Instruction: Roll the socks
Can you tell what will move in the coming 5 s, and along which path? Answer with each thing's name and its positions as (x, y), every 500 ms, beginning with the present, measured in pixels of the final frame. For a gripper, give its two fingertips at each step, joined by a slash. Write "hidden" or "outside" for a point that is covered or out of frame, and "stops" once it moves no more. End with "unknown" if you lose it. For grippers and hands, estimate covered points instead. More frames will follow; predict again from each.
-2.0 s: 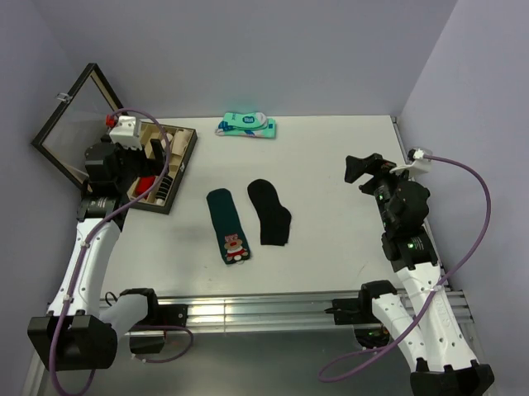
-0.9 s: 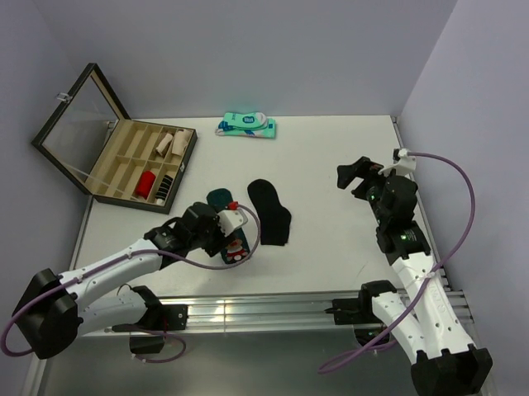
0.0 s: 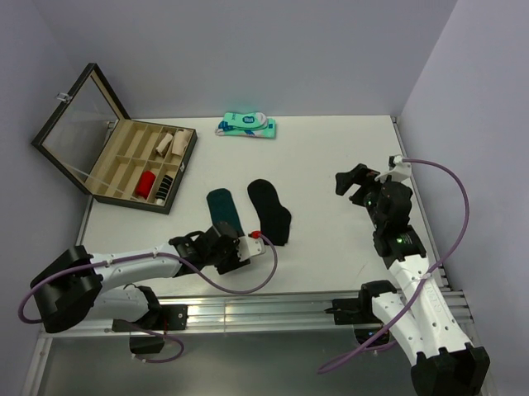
dark green sock with bear: (228, 226) (228, 226) (228, 225) (226, 221) (223, 225) (222, 227) (222, 226) (221, 225) (221, 224) (221, 222) (223, 211)
robot's left gripper: (233, 250)/(237, 263) (235, 253)/(238, 262) (235, 259)/(236, 261) (228, 251)/(228, 252) (219, 258)/(219, 258) (218, 258)/(218, 259) (219, 256)/(219, 256) (219, 256)/(219, 256) (220, 247)/(220, 251) (200, 212)/(205, 218) (191, 202)/(199, 213)
robot's right gripper: (338, 174)/(362, 182) (338, 175)/(361, 182) (333, 175)/(356, 181) (309, 186)/(332, 185) (257, 233)/(274, 220) (217, 258)/(229, 240) (217, 264)/(228, 246) (222, 259)/(228, 249) (223, 256)/(224, 254) (224, 254)/(225, 253) (219, 242)/(220, 241)

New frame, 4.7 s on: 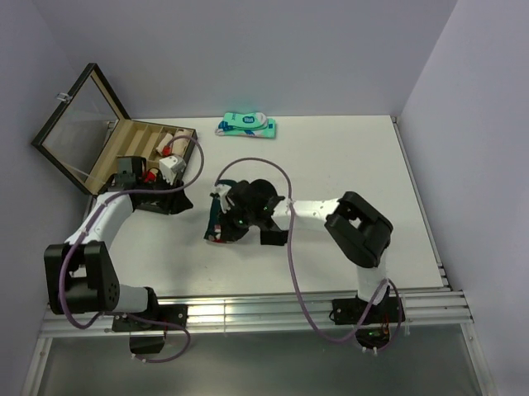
dark green sock with bear: (222, 211) (224, 212) (226, 212) (226, 212) (227, 213) (229, 215) (232, 223) (232, 229) (231, 232) stops
robot's left gripper: (185, 199)/(193, 205) (200, 216)/(208, 232) (212, 227)/(218, 246) (219, 235)/(222, 253) (224, 234)/(225, 246) (227, 242)/(227, 243) (229, 254)/(229, 254) (229, 253)/(229, 253) (226, 258)/(226, 259) stops
robot's right gripper: (222, 240)/(223, 239) (222, 243)/(223, 243) (226, 244)/(227, 244) (227, 244)/(229, 245) (229, 243)/(230, 243) (231, 243)/(233, 243) (236, 219)/(245, 221) (267, 208)/(276, 209) (253, 232)/(263, 226) (231, 262)/(239, 252) (224, 266)/(231, 256)

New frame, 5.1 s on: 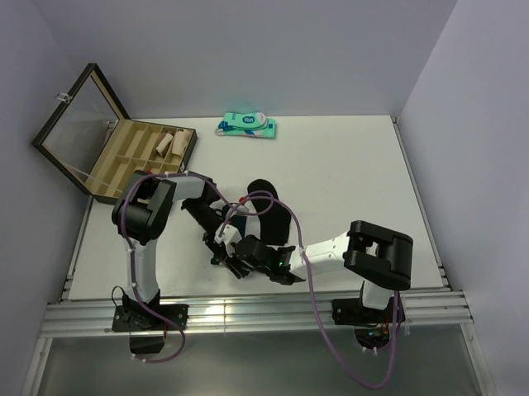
dark green sock with bear: (231, 235) (233, 235) (236, 235) (238, 232) (237, 227) (238, 224) (239, 224) (239, 224) (241, 225) (241, 227) (239, 231)
robot's left gripper: (226, 261)/(226, 261) (226, 261)/(226, 261) (226, 259)/(226, 260) (221, 231)/(223, 233) (199, 199)/(205, 204) (217, 224)/(223, 240) (234, 240)/(236, 257) (238, 241)/(240, 253) (239, 245)/(239, 245) (237, 249)/(237, 250) (234, 252)/(234, 252)
robot's right gripper: (225, 265)/(231, 256) (226, 264)/(232, 255) (228, 259)/(228, 259) (234, 259)/(235, 259) (233, 249)/(233, 249) (242, 247)/(242, 247) (241, 245)/(241, 245) (242, 246)/(242, 246) (242, 244)/(243, 245) (246, 226)/(254, 227) (276, 215)/(286, 216)

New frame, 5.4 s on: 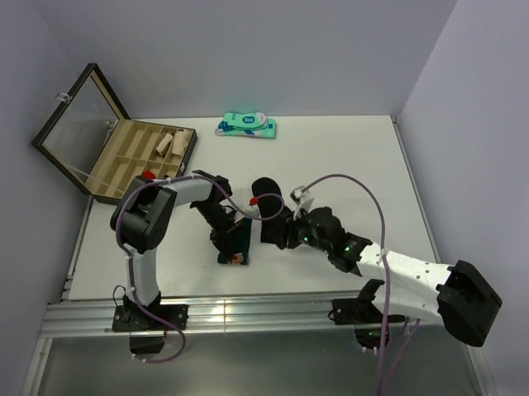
dark green sock with bear: (236, 239) (231, 243) (228, 243) (227, 243) (227, 241) (231, 238) stops
robot's left gripper: (232, 259)/(232, 259) (227, 263)/(227, 263) (224, 264)/(224, 264) (223, 264)/(223, 264) (222, 253)/(223, 255) (202, 212)/(207, 213) (186, 197)/(194, 201) (206, 230)/(211, 246) (219, 243)/(221, 260) (224, 242)/(225, 254) (227, 245)/(227, 251)
robot's right gripper: (267, 233)/(277, 228) (236, 258)/(244, 247) (225, 270)/(232, 257) (224, 269)/(228, 259) (224, 264)/(226, 261) (229, 260)/(231, 257) (224, 252)/(226, 251) (226, 251)/(227, 251) (226, 251)/(228, 251) (226, 251)/(228, 251) (228, 248)/(234, 248)

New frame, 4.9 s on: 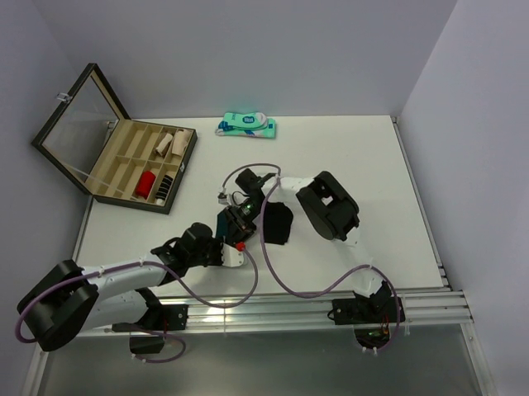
dark green sock with bear: (229, 233) (235, 238) (235, 242) (231, 245) (226, 249) (223, 249) (222, 249) (228, 251) (228, 247) (223, 246) (221, 247)
robot's left gripper: (226, 245)/(227, 250) (233, 251)/(233, 257) (231, 253)/(231, 257) (228, 253)/(228, 255) (224, 259)/(224, 261) (222, 259)/(222, 261) (221, 258)/(222, 260) (221, 227)/(224, 231) (195, 204)/(201, 210) (195, 212)/(202, 223) (213, 243)/(215, 259)
robot's right gripper: (228, 249)/(232, 249) (243, 223)/(251, 223) (277, 210)/(286, 210) (261, 246)/(270, 238) (228, 255)/(237, 243) (227, 269)/(234, 255) (229, 263)/(231, 259) (233, 257)/(236, 253) (235, 257)/(237, 254) (228, 252)/(229, 250) (230, 255)/(232, 253)

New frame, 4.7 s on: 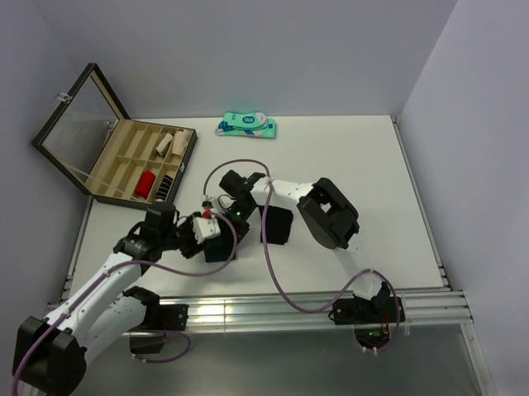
dark green sock with bear: (220, 247) (222, 248) (223, 249) (228, 248) (230, 251) (228, 252) (223, 255) (215, 264) (213, 265) stops
robot's left gripper: (204, 229)/(209, 244) (217, 245)/(218, 261) (222, 249)/(223, 263) (226, 254)/(226, 254) (231, 258)/(231, 258) (229, 256)/(229, 256) (225, 256)/(225, 257) (217, 265)/(217, 265) stops
robot's right gripper: (228, 253)/(230, 252) (230, 255)/(232, 254) (230, 257)/(231, 255) (232, 255)/(234, 253) (248, 225)/(254, 222) (271, 214)/(279, 212) (249, 247)/(257, 240) (229, 261)/(238, 249) (222, 275)/(232, 257) (215, 279)/(225, 259) (214, 272)/(221, 258)

